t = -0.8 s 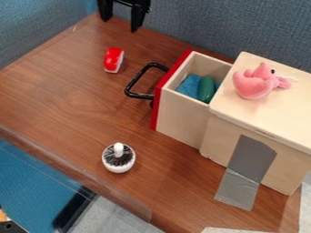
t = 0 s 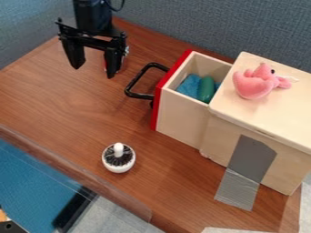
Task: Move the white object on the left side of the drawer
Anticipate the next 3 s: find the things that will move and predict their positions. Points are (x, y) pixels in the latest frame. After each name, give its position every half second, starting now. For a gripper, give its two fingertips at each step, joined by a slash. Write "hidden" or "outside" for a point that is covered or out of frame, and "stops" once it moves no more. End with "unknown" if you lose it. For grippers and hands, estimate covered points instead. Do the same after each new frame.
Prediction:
white round brush: (119, 158) (119, 158) (119, 158) (116, 158) (104, 151) (78, 134) (52, 117)
black robot gripper: (76, 68)/(110, 78) (90, 105)/(124, 121) (99, 134)/(133, 154) (103, 150)/(124, 162) (96, 153)/(105, 156) (70, 136)/(80, 139) (44, 120)/(54, 122)

